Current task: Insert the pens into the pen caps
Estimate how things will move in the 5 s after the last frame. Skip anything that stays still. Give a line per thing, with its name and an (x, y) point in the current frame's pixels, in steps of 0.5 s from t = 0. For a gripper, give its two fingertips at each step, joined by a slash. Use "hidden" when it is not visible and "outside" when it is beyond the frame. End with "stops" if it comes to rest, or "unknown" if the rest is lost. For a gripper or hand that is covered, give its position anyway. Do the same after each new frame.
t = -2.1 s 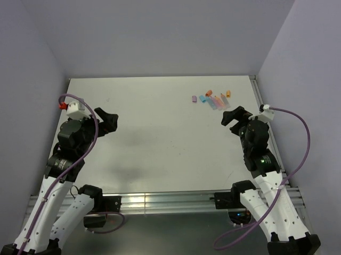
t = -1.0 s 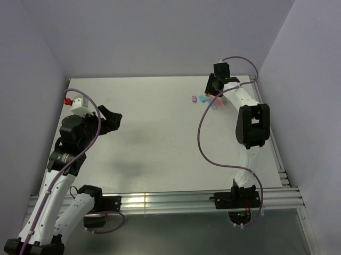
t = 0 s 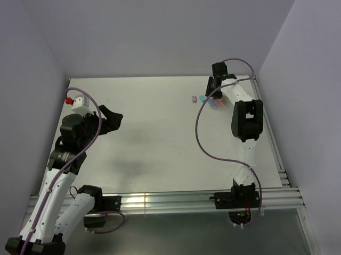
blue highlighter pen: (211, 103) (211, 103) (211, 103) (211, 103) (211, 103) (211, 103) (210, 104) (209, 105) (207, 107) (192, 112) (176, 117)
robot's left gripper: (105, 119)/(121, 115) (105, 118)/(121, 114) (105, 118)/(121, 114) (105, 118)/(121, 114) (106, 118)/(121, 114) (106, 118)/(122, 114) (106, 118)/(122, 114) (106, 118)/(122, 114) (107, 118)/(122, 114) (121, 124)/(132, 119) (135, 121)/(144, 119)
robot's right gripper: (208, 97)/(214, 98) (208, 96)/(214, 97) (207, 97)/(213, 98) (207, 100)/(213, 101) (207, 100)/(213, 101) (205, 99)/(211, 100) (205, 101)/(211, 102) (206, 102)/(210, 103) (205, 105)/(208, 105) (205, 117)/(209, 118) (176, 111)/(180, 112)

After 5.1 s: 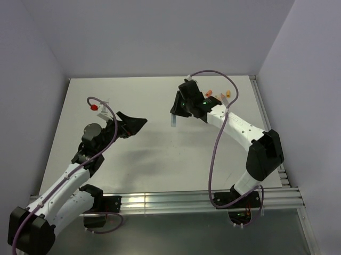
blue highlighter pen: (174, 118) hidden hidden hidden hidden (139, 116) (140, 111) (139, 108) (140, 109) stops
robot's left gripper: (137, 122)/(146, 119) (139, 124)/(150, 121) (141, 123)/(150, 120) (142, 122)/(145, 121) (143, 122)/(144, 121) (143, 125)/(145, 124) (144, 116)/(146, 115) (142, 116)/(144, 116) (143, 117)/(145, 117) stops
robot's right gripper: (172, 111)/(175, 112) (148, 109)/(152, 109) (136, 112)/(140, 112) (136, 114)/(140, 114) (135, 114)/(140, 114) (136, 103)/(146, 103) (185, 79)/(194, 81) (199, 87)/(206, 89) (199, 90)/(205, 91) (199, 95)/(206, 97) (199, 95)/(205, 96)

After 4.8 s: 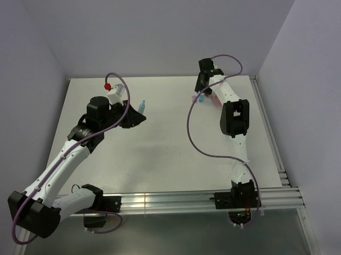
blue highlighter pen: (141, 109) (141, 110) (142, 110) (142, 111) (143, 111) (149, 110) (162, 107) (170, 105) stops
blue pen cap: (201, 98) (201, 98) (201, 99) (202, 100) (203, 103) (199, 96) (188, 89) (179, 91) (173, 94) stops
robot's left gripper: (143, 117)/(145, 117) (144, 118)/(146, 118) (144, 118)/(146, 118) (145, 118)/(146, 118) (145, 118)/(146, 118) (149, 118)/(150, 118) (164, 114)/(166, 114) (172, 114)/(174, 115) stops
robot's right gripper: (199, 93)/(205, 94) (198, 96)/(205, 97) (199, 95)/(205, 96) (199, 97)/(204, 98) (200, 99)/(204, 99) (205, 96)/(209, 97) (184, 84)/(188, 85) (177, 86)/(181, 87) (171, 89)/(174, 90) stops

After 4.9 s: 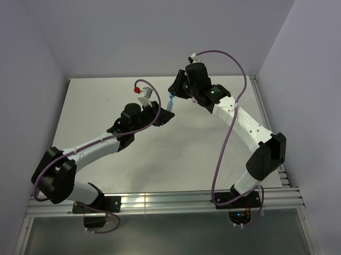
blue highlighter pen: (169, 107) (169, 107) (166, 107) (165, 107) (165, 108) (163, 107) (162, 108) (159, 105) (155, 99) hidden hidden
blue pen cap: (172, 95) (170, 96) (167, 98) (166, 100) (167, 100) hidden hidden hidden (155, 90) hidden hidden
robot's left gripper: (172, 114)/(174, 114) (172, 113)/(173, 114) (168, 113)/(170, 113) (168, 113)/(170, 113) (169, 113)/(170, 114) (167, 113)/(168, 114) (166, 114)/(167, 114) (164, 112)/(165, 112) (158, 107)/(159, 107) (147, 108)/(149, 107) (139, 115)/(141, 115)
robot's right gripper: (170, 89)/(173, 90) (168, 91)/(172, 91) (165, 94)/(169, 95) (164, 94)/(168, 95) (165, 95)/(169, 96) (162, 96)/(166, 97) (160, 97)/(164, 97) (158, 94)/(162, 95) (161, 84)/(172, 86) (187, 83)/(189, 84) (192, 87)/(195, 88)

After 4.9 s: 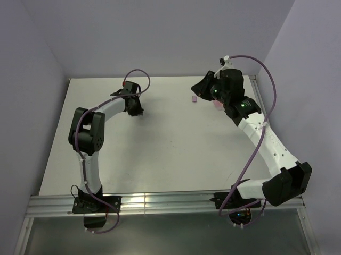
robot's left gripper: (140, 115)/(142, 114) (135, 116)/(140, 115) (131, 114)/(138, 112) (132, 104)/(139, 101) (142, 111)/(150, 109) (143, 114)/(150, 113) stops
robot's right gripper: (193, 87)/(194, 88) (191, 88)/(197, 90) (193, 86)/(201, 89) (204, 82)/(216, 87) (211, 92)/(219, 95) (211, 97)/(219, 100) (212, 98)/(220, 101) stops

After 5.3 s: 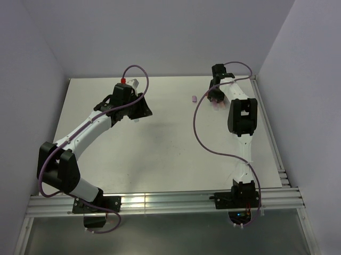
pinkish-purple highlighter pen: (215, 103) (214, 105) (206, 111) (183, 104) (164, 104) (160, 105) (158, 106) (157, 107) stops
robot's left gripper: (145, 115)/(152, 113) (146, 115)/(153, 114) (152, 116)/(159, 114) (157, 110)/(163, 107) (157, 109)/(164, 106) (158, 108)/(164, 106) (159, 110)/(163, 108) (160, 110)/(162, 109) (160, 110)/(162, 110) (159, 114)/(161, 114) (158, 115)/(160, 114)
robot's right gripper: (211, 101)/(217, 102) (212, 102)/(216, 102) (207, 109)/(211, 110) (171, 100)/(174, 101) (161, 98)/(165, 98) (156, 100)/(160, 101) (154, 101)/(157, 102) (153, 102)/(157, 103) (153, 102)/(157, 103) (154, 87)/(165, 89) (183, 84)/(191, 86)

